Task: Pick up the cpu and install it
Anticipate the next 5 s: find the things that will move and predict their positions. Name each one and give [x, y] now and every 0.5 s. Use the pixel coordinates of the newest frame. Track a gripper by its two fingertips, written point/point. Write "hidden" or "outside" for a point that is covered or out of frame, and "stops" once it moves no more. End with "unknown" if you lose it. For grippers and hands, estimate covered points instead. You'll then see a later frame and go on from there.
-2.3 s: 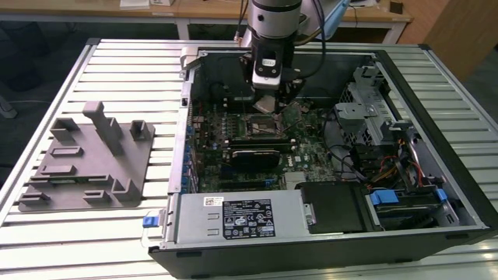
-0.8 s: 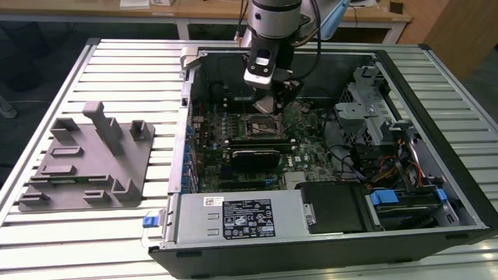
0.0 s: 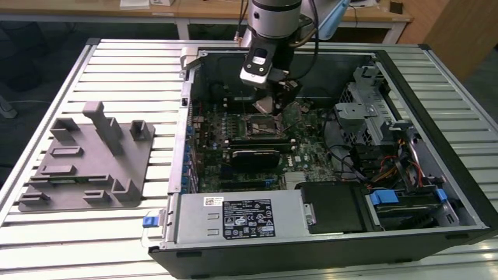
gripper: [274, 113]/[261, 101] [274, 113]/[262, 101] [273, 114]/[262, 101] [273, 114]/[263, 101] [272, 115]/[263, 102] [270, 116]/[264, 102] [270, 117]/[265, 103] [269, 118]/[265, 104] [268, 120]/[265, 105] stops

